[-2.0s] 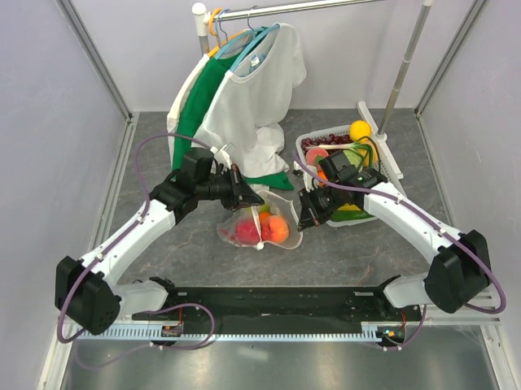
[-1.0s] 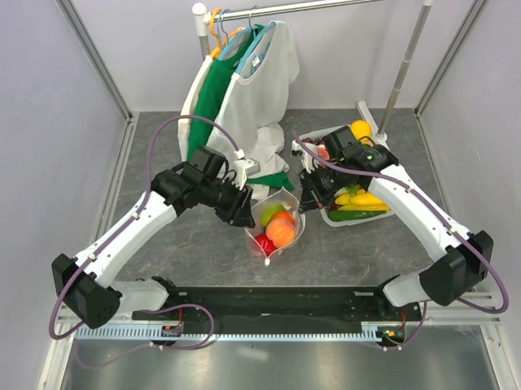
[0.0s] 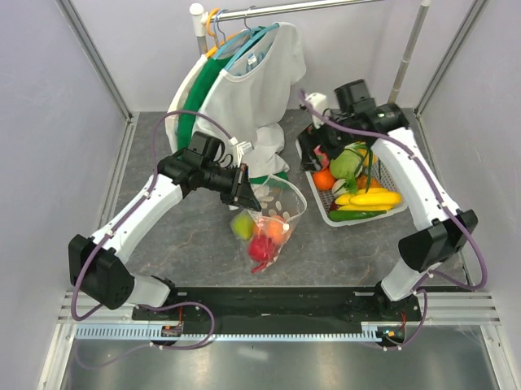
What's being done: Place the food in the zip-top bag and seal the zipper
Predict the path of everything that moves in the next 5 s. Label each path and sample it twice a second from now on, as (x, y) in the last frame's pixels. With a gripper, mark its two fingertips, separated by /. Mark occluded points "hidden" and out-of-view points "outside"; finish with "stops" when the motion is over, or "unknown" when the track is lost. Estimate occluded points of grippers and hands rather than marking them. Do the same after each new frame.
yellow pear: hidden (360, 132) (360, 132) (360, 132) (360, 131) (363, 117) (320, 163) (287, 206) (278, 214) stops
robot's right gripper: (302, 168)/(319, 151) (366, 130)/(389, 125) (360, 121)/(385, 123) (353, 126)/(376, 128) (351, 129)/(371, 131) (356, 113)/(376, 113) (313, 149)/(328, 140) (278, 214)/(286, 199) (264, 211)/(278, 194) (321, 201)/(333, 177) (362, 223)/(360, 201)

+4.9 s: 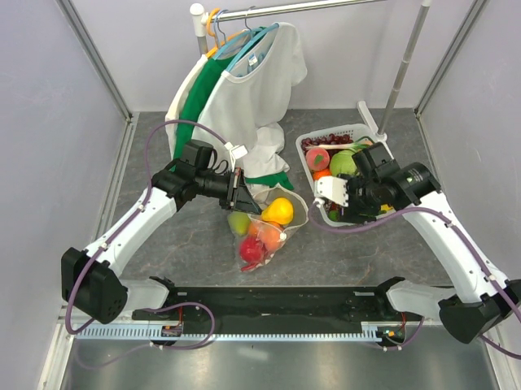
clear polka-dot zip-top bag: (266, 226) (266, 226) (266, 226) (266, 226) (266, 226) (266, 226) (266, 227) (259, 231) (257, 234) (260, 231) (260, 231)
yellow pear: (279, 211) (279, 211) (279, 211) (279, 211) (279, 211) (279, 211) (279, 211) (271, 211) (268, 215) (274, 216) (274, 216)
long green pepper: (357, 214) hidden hidden hidden hidden (313, 194) (291, 201) (276, 209) (277, 219) (277, 219) (263, 223)
light green pear: (239, 223) (239, 223) (239, 223) (239, 223) (239, 223) (239, 223) (239, 223) (233, 226) (231, 229) (234, 227) (235, 227)
robot's right gripper: (356, 218)/(356, 195) (364, 229)/(362, 212) (358, 226)/(355, 211) (358, 217)/(356, 210) (357, 203)/(357, 195) (324, 197)/(324, 190) (294, 206)/(294, 199) (275, 213)/(276, 208) (274, 220)/(275, 215) (278, 225)/(279, 220) (265, 223)/(272, 208)

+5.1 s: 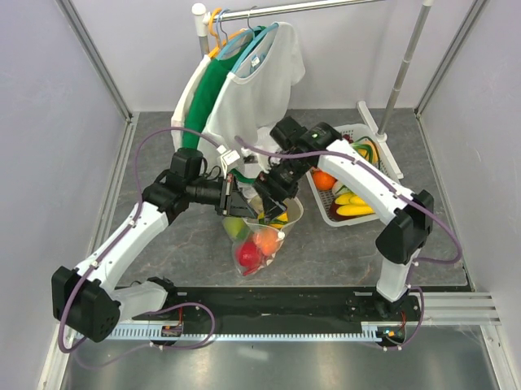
clear polka-dot zip-top bag: (260, 231) (261, 231) (260, 231) (263, 222) (265, 219) (263, 224) (256, 242) (255, 240) (253, 235) stops
yellow pear: (274, 216) (273, 217) (270, 216) (263, 213) (260, 212) (254, 223) (239, 254) (240, 251) stops
long green pepper: (260, 224) (259, 226) (257, 226) hidden hidden hidden (256, 266) (258, 262) (260, 254) stops
red apple: (249, 254) (248, 257) (250, 257) (270, 249) (278, 246) (276, 252) (266, 273) (267, 270) (271, 259) stops
orange-pink peach: (266, 241) (265, 244) (265, 244) (272, 238) (275, 236) (274, 239) (267, 253) (267, 247) (267, 238) stops
light green pear: (235, 227) (236, 229) (238, 228) (259, 215) (269, 210) (260, 219) (227, 255) stops
robot's left gripper: (258, 216)/(258, 216) (256, 218)/(256, 218) (252, 221)/(253, 221) (235, 209)/(237, 242) (238, 209)/(230, 239) (251, 237)/(251, 237) (263, 247)/(263, 247) (261, 232)/(261, 232) (258, 219)/(258, 219) (259, 222)/(259, 222) (257, 220)/(260, 228)
robot's right gripper: (266, 220)/(274, 205) (301, 207)/(314, 199) (291, 208)/(291, 208) (280, 203)/(280, 203) (276, 201)/(276, 201) (271, 193)/(271, 193) (272, 184)/(279, 168) (313, 222)/(321, 203) (287, 231)/(292, 216) (282, 223)/(286, 216) (282, 219)/(282, 219)

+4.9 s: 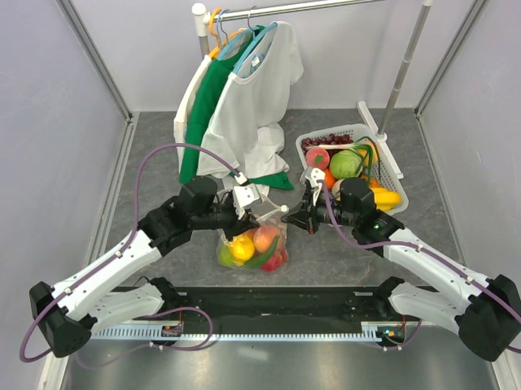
clear polka-dot zip-top bag: (253, 235) (252, 237) (252, 239) (251, 240) (253, 240) (256, 241) (262, 242) (264, 239) (265, 239) (269, 239) (273, 240)
yellow pear: (241, 249) (241, 249) (241, 250) (241, 252) (245, 253) (247, 253) (252, 253) (251, 249) (256, 251) (262, 251) (264, 252)
long green pepper: (263, 256) (264, 257) (265, 257) (265, 258) (268, 258) (271, 258) (275, 259) (277, 256) (281, 255) (286, 257) (287, 259)
red apple: (271, 259) (273, 258) (273, 258) (273, 258) (277, 255) (280, 257) (284, 258) (286, 250) (288, 244) (292, 249) (294, 253)
orange-pink peach: (267, 239) (267, 240) (267, 240) (267, 241) (270, 241) (272, 241) (278, 241) (280, 238) (284, 238) (290, 240) (291, 242)
light green pear: (229, 254) (229, 256) (230, 257) (230, 257) (233, 256) (236, 256) (241, 257) (243, 249) (248, 249) (252, 251) (254, 251)
robot's left gripper: (259, 222)/(259, 224) (268, 200)/(271, 223) (284, 205)/(285, 224) (289, 213)/(289, 222) (288, 220)/(288, 220) (286, 219)/(286, 220) (271, 218)/(271, 218) (240, 219)/(240, 220) (220, 229)/(220, 230) (210, 233)/(213, 242) (228, 208)/(233, 233)
robot's right gripper: (281, 219)/(281, 219) (285, 220)/(285, 220) (284, 221)/(284, 221) (284, 223)/(284, 223) (286, 222)/(286, 222) (287, 223)/(287, 223) (294, 225)/(294, 225) (301, 224)/(301, 224) (308, 224)/(308, 224) stops

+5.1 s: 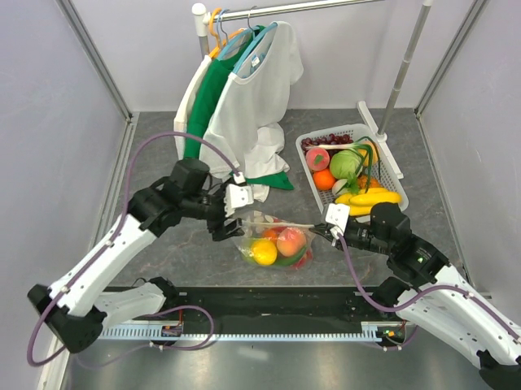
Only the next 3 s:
clear polka-dot zip-top bag: (274, 240) (276, 242) (279, 218) (278, 203) (274, 235) stops
yellow pear: (264, 252) (266, 253) (261, 222) (266, 210) (260, 235) stops
long green pepper: (287, 259) (290, 260) (287, 235) (288, 204) hidden hidden hidden
red apple: (295, 254) (298, 257) (292, 237) hidden (282, 225) stops
orange-pink peach: (291, 242) (294, 243) (291, 220) (291, 197) (285, 241) stops
light green pear: (254, 251) (257, 247) (249, 226) (255, 208) stops
robot's left gripper: (242, 208)/(244, 233) (260, 223)/(260, 223) (268, 189)/(268, 189) (267, 222)/(267, 222) (262, 214)/(266, 241) (206, 188)/(223, 213) unknown
robot's right gripper: (309, 229)/(309, 229) (310, 229)/(310, 229) (307, 231)/(322, 204) (312, 221)/(331, 197) (322, 215)/(345, 196) (336, 204)/(363, 189) unknown

